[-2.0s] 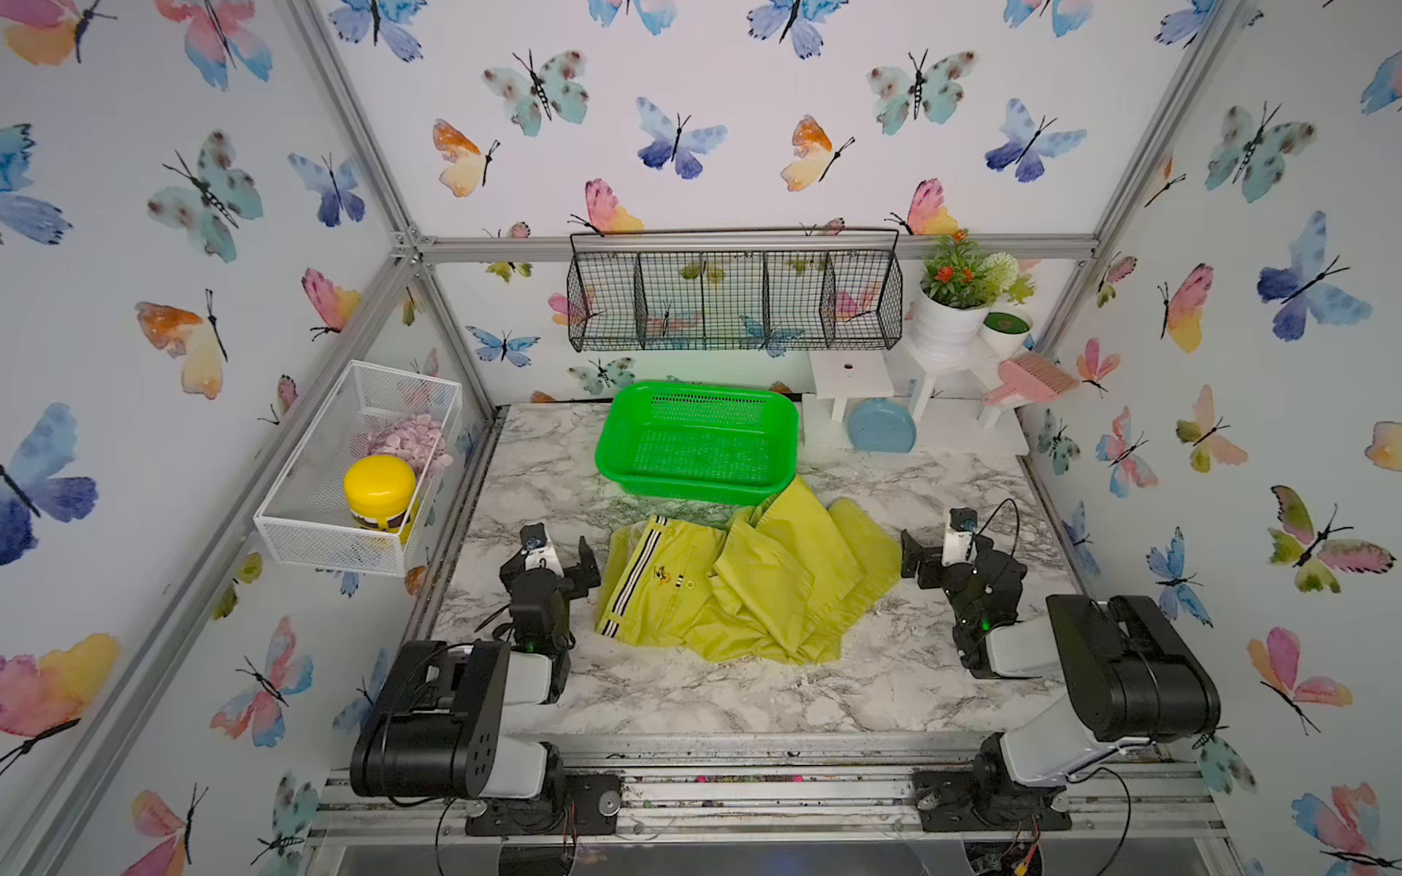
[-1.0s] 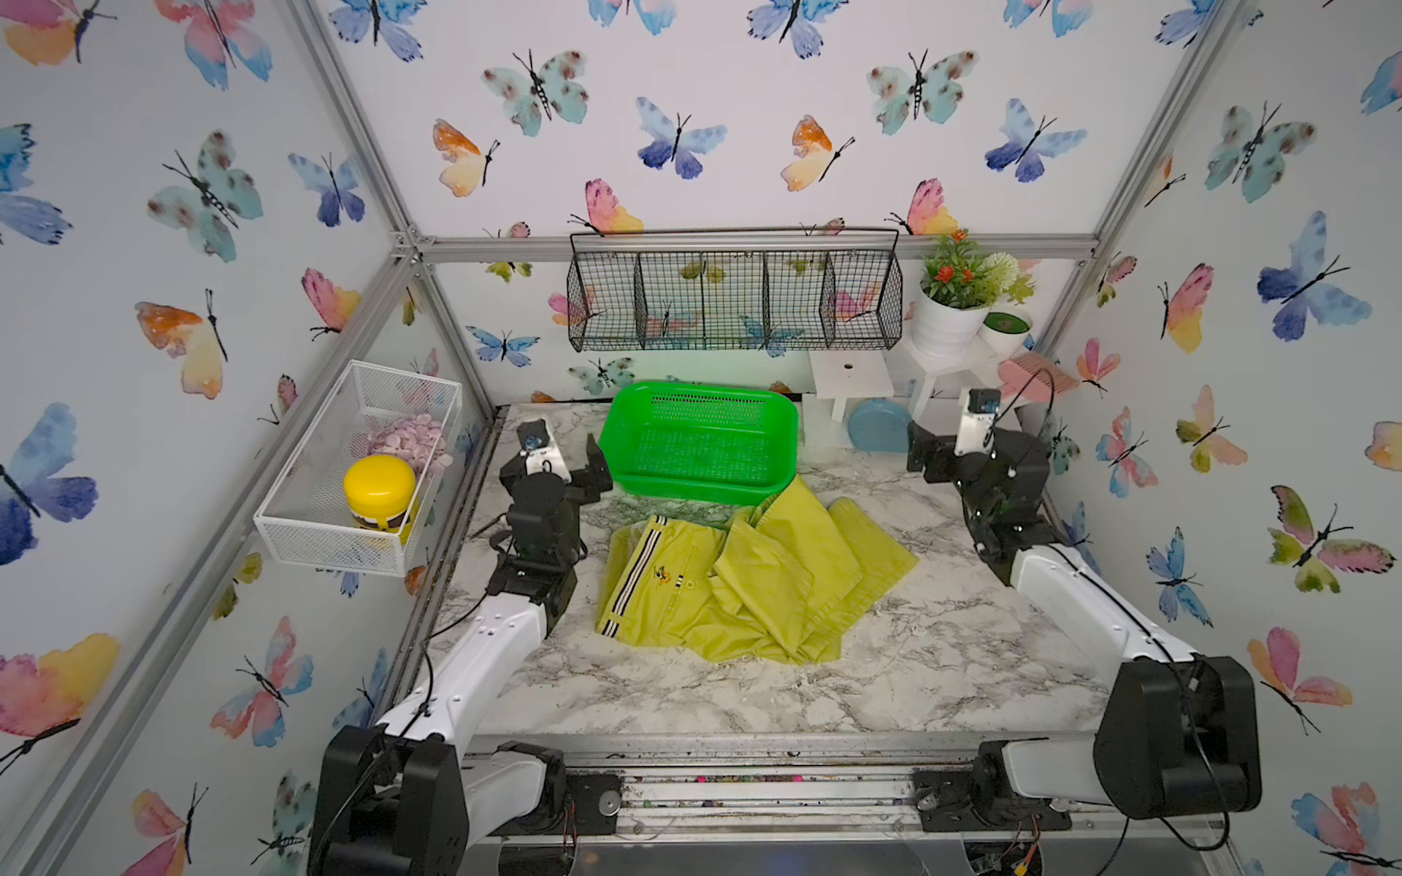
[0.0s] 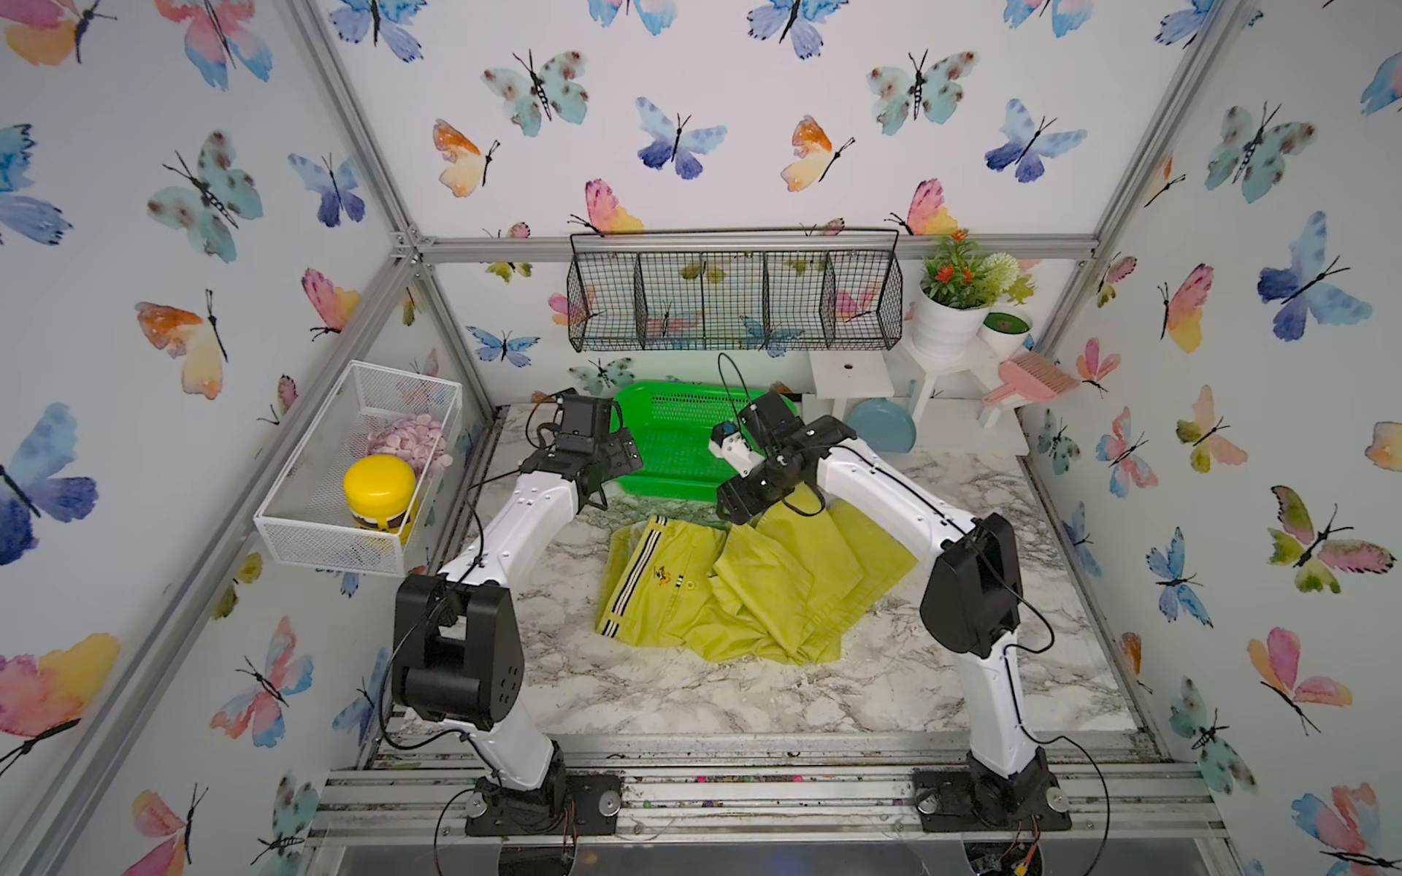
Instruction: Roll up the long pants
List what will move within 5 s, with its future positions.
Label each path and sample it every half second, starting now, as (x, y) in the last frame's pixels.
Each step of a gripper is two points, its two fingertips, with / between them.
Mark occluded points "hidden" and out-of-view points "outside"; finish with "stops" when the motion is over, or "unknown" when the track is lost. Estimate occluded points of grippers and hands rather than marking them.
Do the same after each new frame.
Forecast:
green plastic basket: (699, 440) (701, 436) (703, 432) (703, 427) (703, 422) stops
robot's left gripper: (576, 466)/(626, 448) (573, 494)/(626, 477) (591, 514)/(639, 499) (606, 503)/(652, 488) (611, 502)/(656, 488) (614, 485)/(658, 471) (590, 473)/(640, 456) (615, 523)/(667, 510) (635, 546)/(688, 545) (643, 534)/(645, 534) (638, 534)/(639, 534)
robot's right gripper: (720, 513)/(747, 496) (722, 519)/(748, 495) (708, 508)/(737, 482) (708, 509)/(738, 483) (715, 509)/(748, 480) (739, 490)/(776, 466) (762, 472)/(809, 446) (811, 491)/(865, 477) (823, 495)/(878, 485) (831, 520)/(882, 515) (781, 555)/(815, 554)

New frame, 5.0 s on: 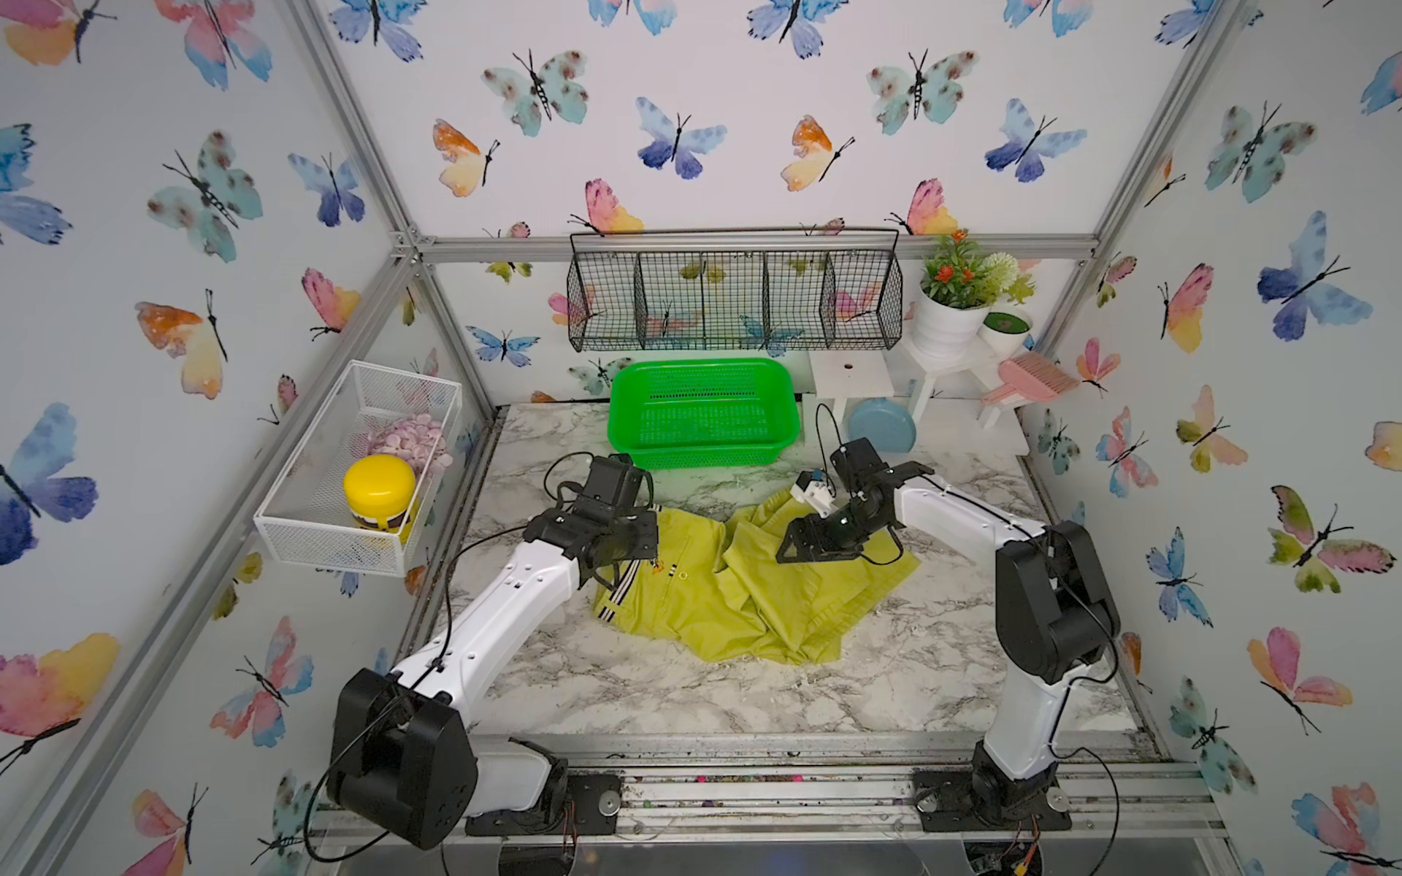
yellow-green long pants: (751, 574) (751, 574) (782, 550) (779, 541) (765, 524) (747, 518) (716, 532) (704, 542) stops
robot's left gripper: (638, 534)/(640, 534) (637, 535)/(639, 534) (556, 506)/(558, 505) (502, 501)/(504, 500) (509, 430)/(510, 429) (485, 404)/(487, 403) (497, 436)/(499, 436) (513, 453)/(515, 452) (517, 459)/(519, 458) (522, 463)/(524, 462) (529, 464)/(531, 463)
robot's right gripper: (779, 557)/(811, 557) (798, 567)/(800, 567) (999, 463)/(1001, 464) (1063, 485)/(1066, 486) (1062, 362)/(1064, 363) (1015, 423)/(1017, 425) (880, 461)/(882, 462) (706, 477)/(713, 479) (802, 487)/(828, 492) (868, 551)/(902, 556) (880, 545)/(898, 546)

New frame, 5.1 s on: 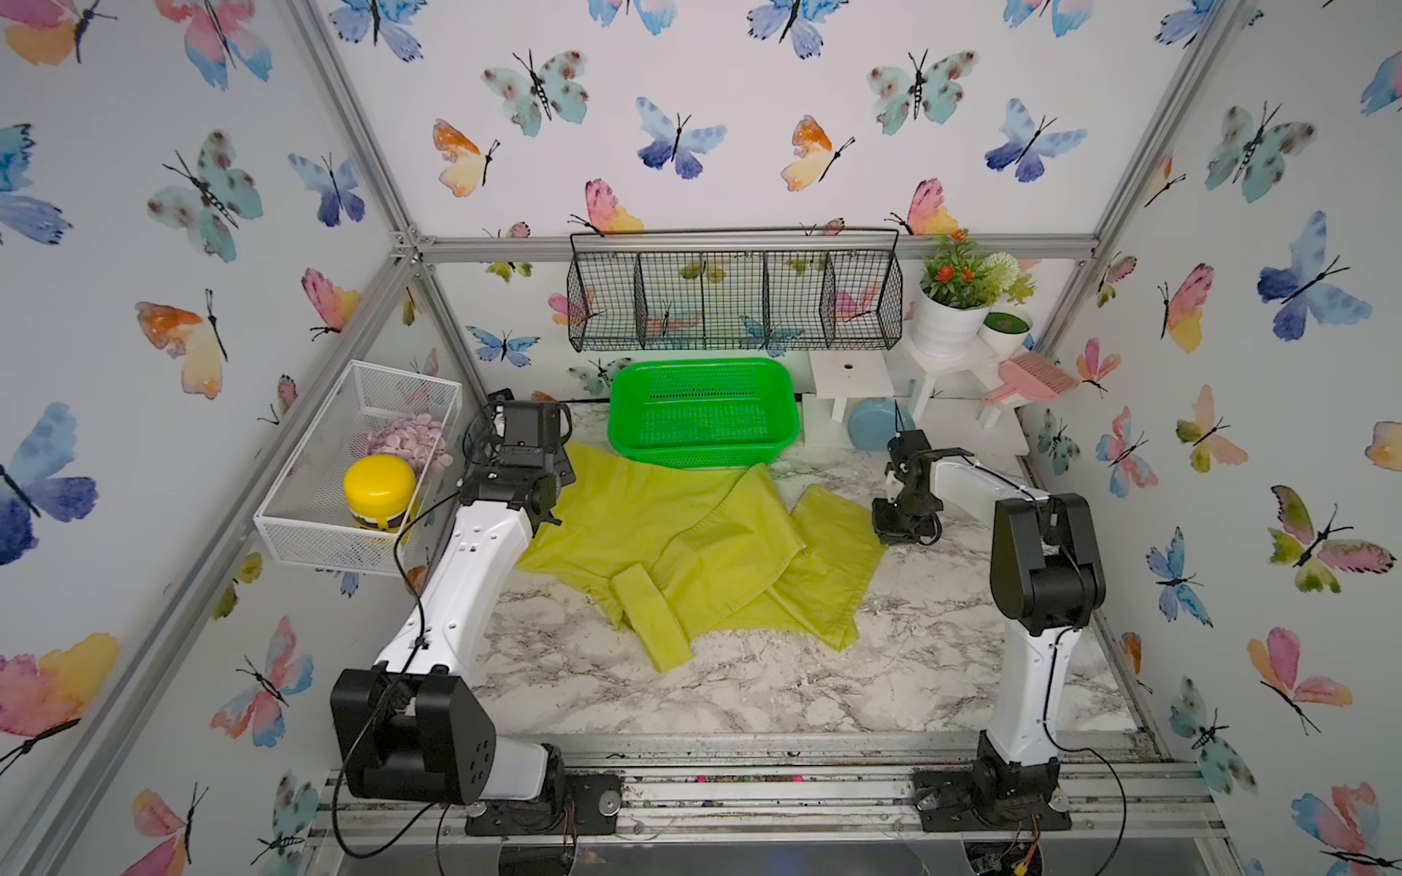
yellow-green long pants: (701, 547) (712, 543) (732, 541) (734, 536) (744, 541) (754, 546) (762, 551) (760, 554) (760, 554) (762, 550) (770, 536)
robot's left gripper: (530, 464)/(532, 463) (532, 464)/(534, 464) (529, 465)/(530, 464) (520, 463)/(521, 462) (493, 484)/(495, 483) (468, 492)/(469, 491) (488, 499)/(490, 498) (506, 502)/(508, 501) (516, 509)/(517, 508) (514, 512)/(516, 511) (500, 503)/(502, 502)
robot's right gripper: (880, 542)/(889, 543) (925, 541)/(927, 542) (995, 489)/(997, 490) (1050, 449)/(1052, 450) (1058, 517)/(1059, 518) (1056, 523)/(1059, 526) (904, 462)/(934, 472) (724, 585)/(743, 579) (696, 632)/(708, 624) (743, 578)/(744, 577) (968, 454)/(970, 455)

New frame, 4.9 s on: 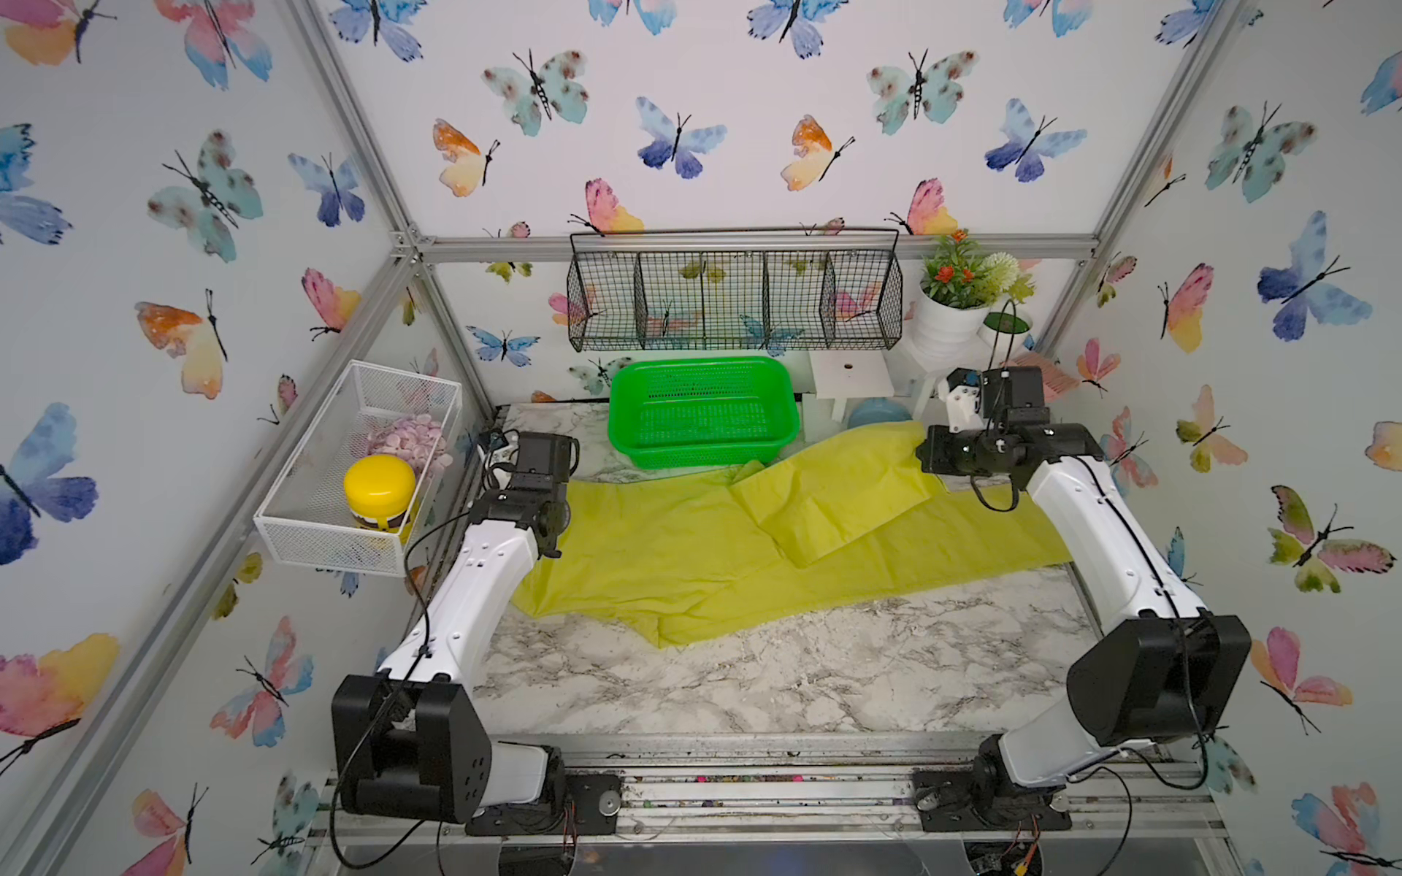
yellow-green long pants: (769, 539) (773, 530) (773, 532) (770, 540) (780, 543) (783, 556) stops
robot's left gripper: (507, 507)/(508, 506) (470, 491)/(472, 491) (456, 491)/(457, 491) (459, 487)/(461, 487) (450, 484)/(452, 483) (490, 531)/(513, 526) (517, 592)/(546, 581) (528, 586)/(555, 567) (555, 577)/(571, 563) (543, 569)/(544, 568) (510, 594)/(511, 593)
robot's right gripper: (918, 452)/(920, 452) (1062, 460)/(1065, 461) (1117, 403)/(1120, 404) (1090, 491)/(1093, 492) (1123, 458)/(1126, 458) (1095, 516)/(1098, 517) (1102, 503)/(1105, 504) (1097, 505)/(1100, 506) (1080, 507)/(1083, 507) (1076, 508)/(1079, 509) (1103, 510)/(1105, 511)

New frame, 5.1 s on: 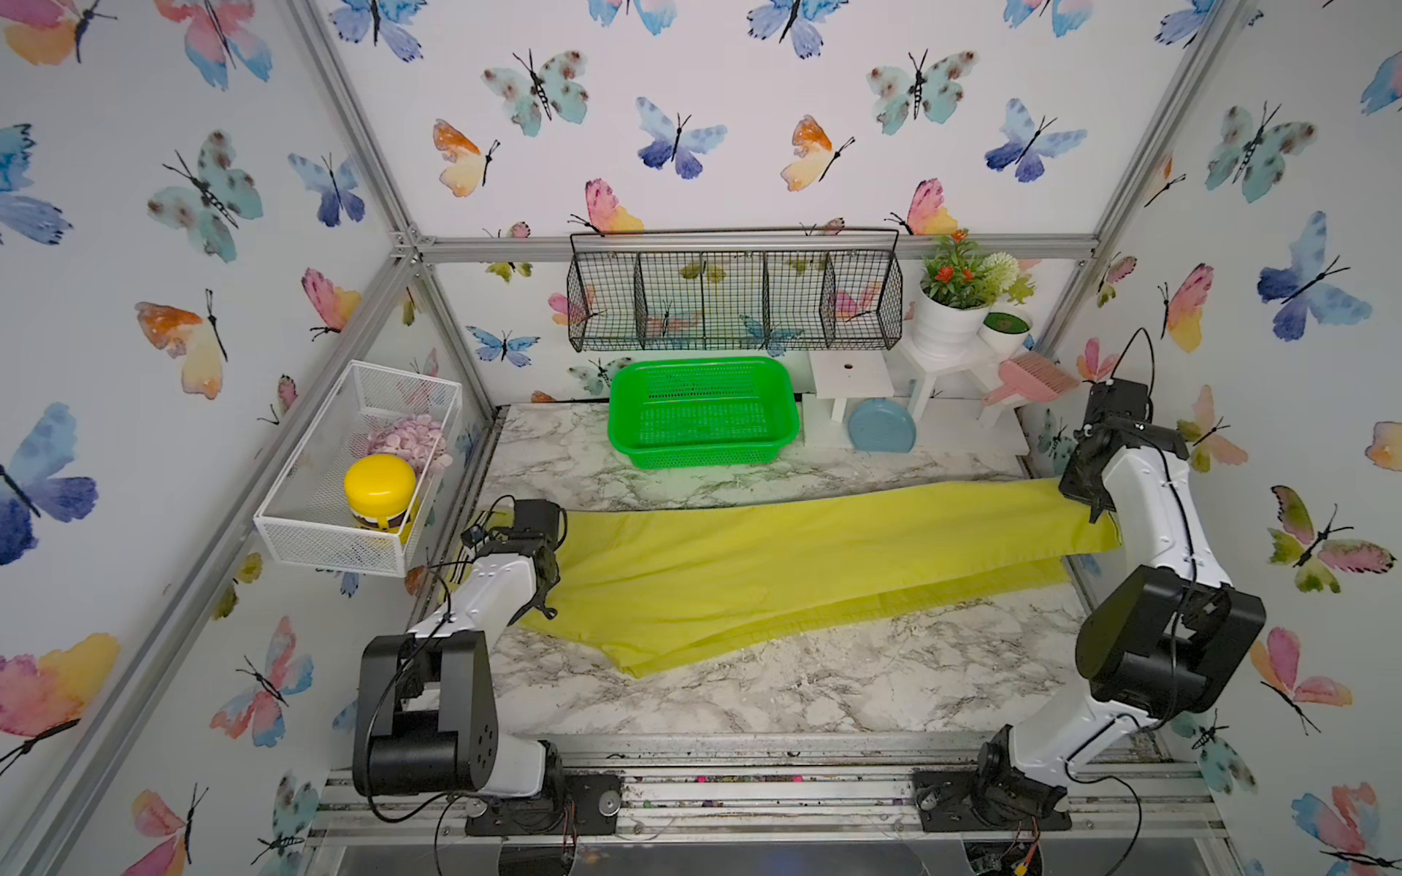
robot's left gripper: (508, 598)/(509, 597) (504, 609)/(505, 609) (497, 619)/(517, 603) (501, 596)/(525, 579) (493, 575)/(521, 559) stops
robot's right gripper: (1112, 500)/(1115, 501) (1107, 524)/(1110, 524) (1067, 535)/(1100, 543) (1047, 526)/(1078, 536) (1029, 535)/(1057, 543) (1038, 538)/(1040, 539) (1025, 528)/(1048, 535) (1025, 533)/(1041, 538) (1033, 534)/(1035, 534) (1051, 491)/(1053, 492) (1020, 485)/(1046, 494)

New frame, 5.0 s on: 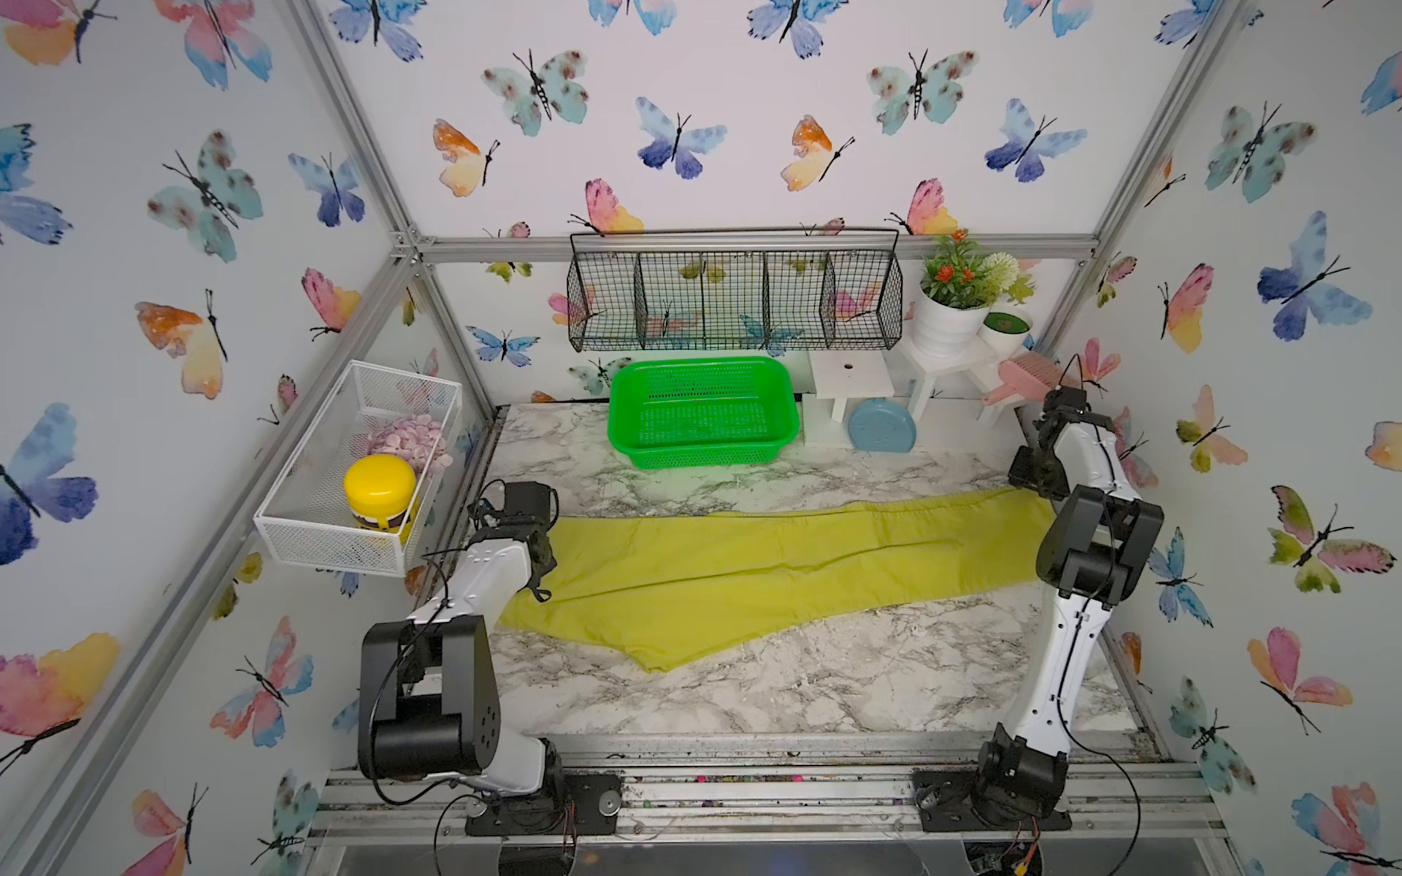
yellow-green long pants: (771, 569) (771, 569) (771, 569) (769, 568) (761, 563) (753, 560) (749, 550) (741, 553) (752, 553) (779, 538) (765, 534)
robot's left gripper: (496, 583)/(522, 567) (536, 554)/(566, 541) (534, 557)/(565, 544) (532, 554)/(564, 542) (532, 550)/(564, 538) (561, 545)/(593, 534) (741, 511)/(768, 507) (834, 554)/(858, 550) (880, 566)/(901, 559) (883, 535)/(897, 524) (741, 525)/(766, 521)
robot's right gripper: (1020, 485)/(1046, 494) (1015, 497)/(1056, 515) (1020, 556)/(1055, 585) (1026, 535)/(1055, 560) (1036, 539)/(1039, 541) (1022, 474)/(1025, 477) (1035, 392)/(1038, 394) (1018, 374)/(1020, 376) (918, 343)/(918, 345) (840, 386)/(839, 388) (783, 408)/(782, 409)

